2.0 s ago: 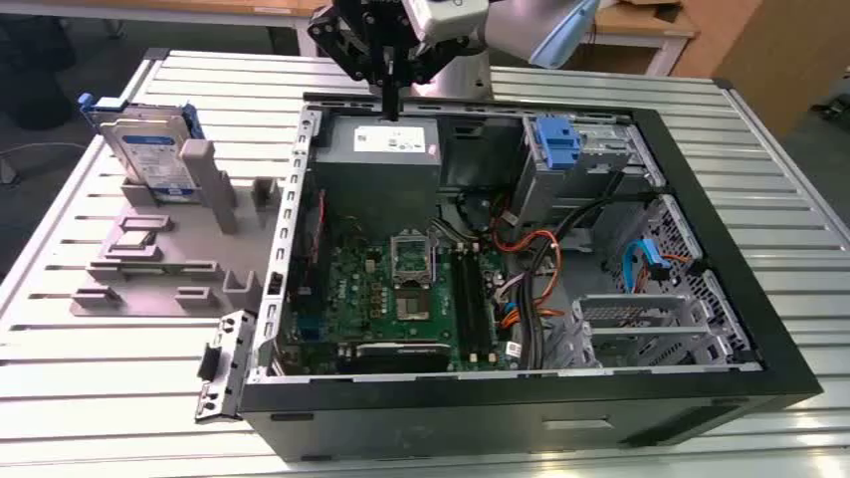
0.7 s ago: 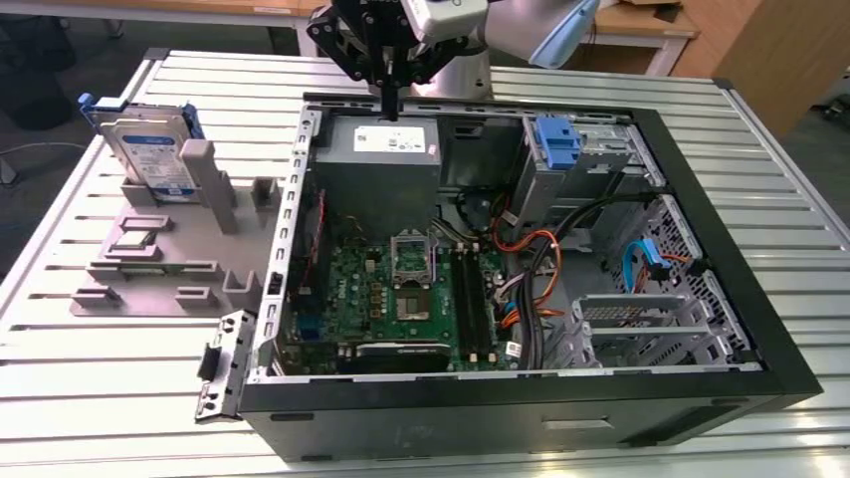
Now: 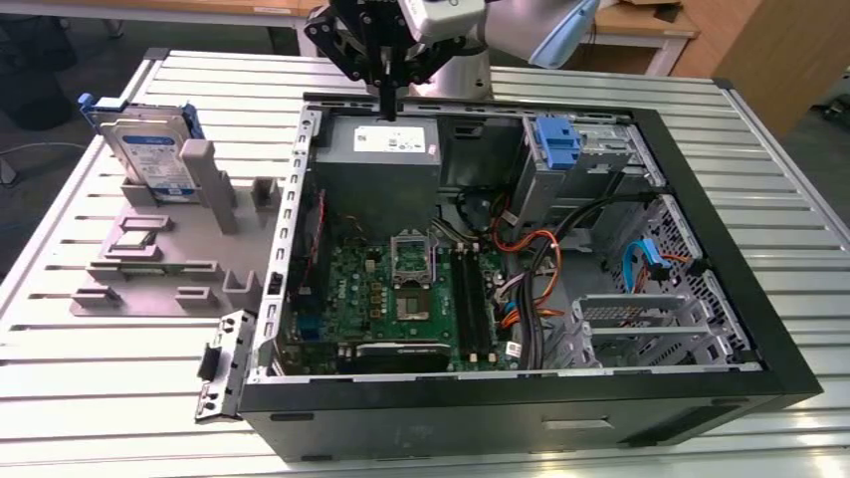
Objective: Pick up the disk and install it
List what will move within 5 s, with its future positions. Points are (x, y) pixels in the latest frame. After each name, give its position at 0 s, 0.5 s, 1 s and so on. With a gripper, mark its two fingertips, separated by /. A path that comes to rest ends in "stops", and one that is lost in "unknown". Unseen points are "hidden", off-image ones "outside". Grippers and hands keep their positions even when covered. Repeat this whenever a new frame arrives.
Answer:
black robot gripper: (385, 119)/(392, 119) (376, 119)/(383, 119) (367, 119)/(373, 119) (357, 118)/(364, 119) (352, 118)/(359, 119) (351, 118)/(357, 119) (351, 118)/(357, 119) (348, 118)/(355, 119) (341, 118)/(347, 119) (326, 117)/(333, 119) (315, 117)/(321, 118)

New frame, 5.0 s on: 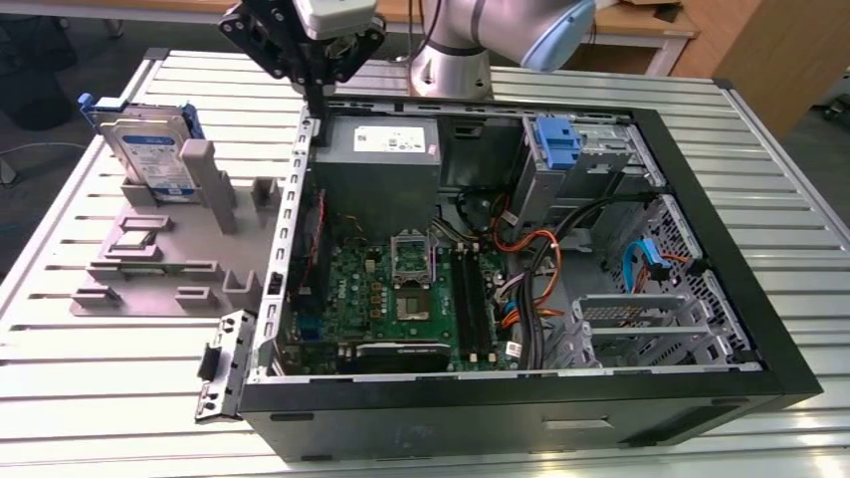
black robot gripper: (315, 117)/(321, 118) (300, 117)/(307, 118) (286, 117)/(293, 118) (272, 118)/(279, 118) (258, 118)/(265, 119) (243, 118)/(251, 119) (226, 119)/(234, 119) (215, 119)/(223, 119) (201, 119)/(209, 119) stops

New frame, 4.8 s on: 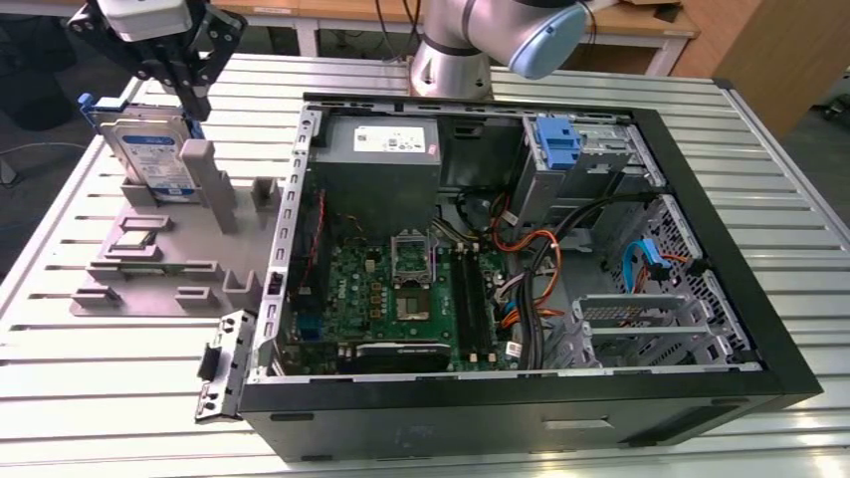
black robot gripper: (195, 119)/(203, 119) (193, 119)/(201, 119) (186, 120)/(194, 121) (177, 122)/(185, 122) (166, 123)/(174, 123) (155, 125)/(163, 125) (148, 126)/(156, 126) (141, 127)/(149, 127) (135, 127)/(143, 128) stops

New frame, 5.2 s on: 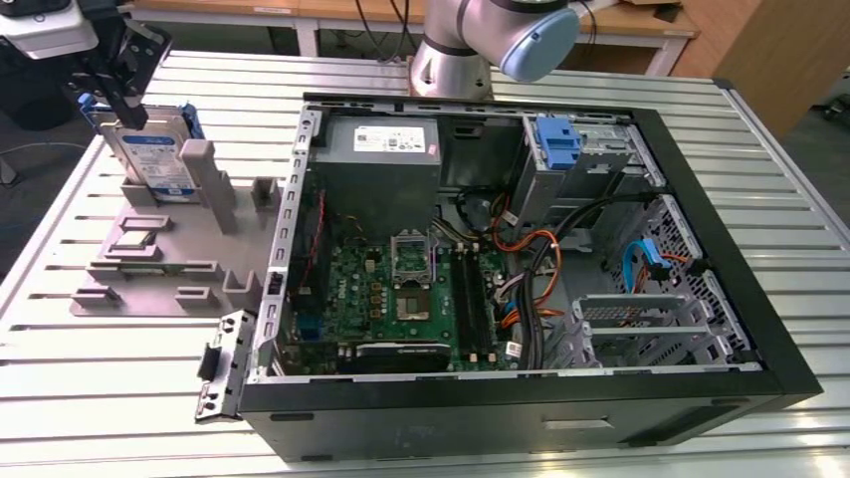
black robot gripper: (130, 127)/(138, 129) (130, 128)/(138, 129) (131, 128)/(139, 129) (132, 127)/(140, 128) (133, 126)/(141, 127) (134, 125)/(142, 126) (135, 124)/(143, 126) (135, 124)/(143, 125) (137, 122)/(145, 123) (141, 119)/(149, 120) (146, 113)/(154, 114)

